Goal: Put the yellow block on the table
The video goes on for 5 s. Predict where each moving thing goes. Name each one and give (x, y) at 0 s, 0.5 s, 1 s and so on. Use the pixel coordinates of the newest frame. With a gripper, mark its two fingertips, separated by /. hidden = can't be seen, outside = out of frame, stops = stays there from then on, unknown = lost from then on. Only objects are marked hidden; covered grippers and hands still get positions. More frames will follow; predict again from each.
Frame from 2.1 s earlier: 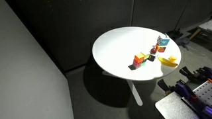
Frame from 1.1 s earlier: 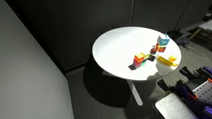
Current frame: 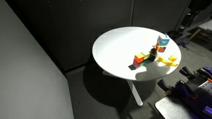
gripper: (188, 27)/(181, 32) (179, 31)/(172, 36) (176, 33)/(170, 39) (176, 34)/(170, 39) (171, 38)/(166, 44) (163, 43)/(159, 49) (159, 47)/(153, 53) (154, 49)/(148, 54) (153, 48)/(146, 53) stops

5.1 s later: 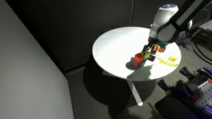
yellow block: (145, 55) (145, 55) (145, 55) (145, 55) (146, 55) (146, 55) (146, 55) (146, 55) (146, 54) (149, 52) (154, 52)
gripper: (152, 49)/(145, 54) (152, 49)/(145, 54) (152, 49)/(144, 54) (151, 49)/(144, 54) (151, 50)/(144, 54) (151, 50)/(144, 55) (151, 51)/(144, 55) (149, 52)/(145, 55) (149, 52)/(145, 54) (152, 50)/(148, 52) (157, 50)/(153, 52)

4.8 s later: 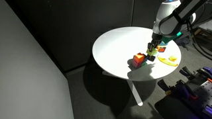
yellow block: (152, 52) (158, 53) (159, 55) (160, 57) (161, 59) (161, 59) (161, 60) (159, 63) (157, 65) stops
gripper: (155, 49)/(150, 51) (161, 50)/(157, 53) (164, 53)/(160, 55) (164, 55)/(161, 57) (164, 56)/(160, 60) (164, 56)/(160, 60) (164, 58)/(161, 61) (162, 60)/(159, 63) (160, 60)/(157, 64) (161, 59)/(156, 65) (160, 58)/(155, 63)

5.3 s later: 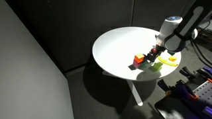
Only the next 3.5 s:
gripper: (159, 56)/(153, 61) (157, 52)/(151, 57) (158, 52)/(152, 57) (162, 52)/(155, 58) (162, 51)/(155, 56) stops

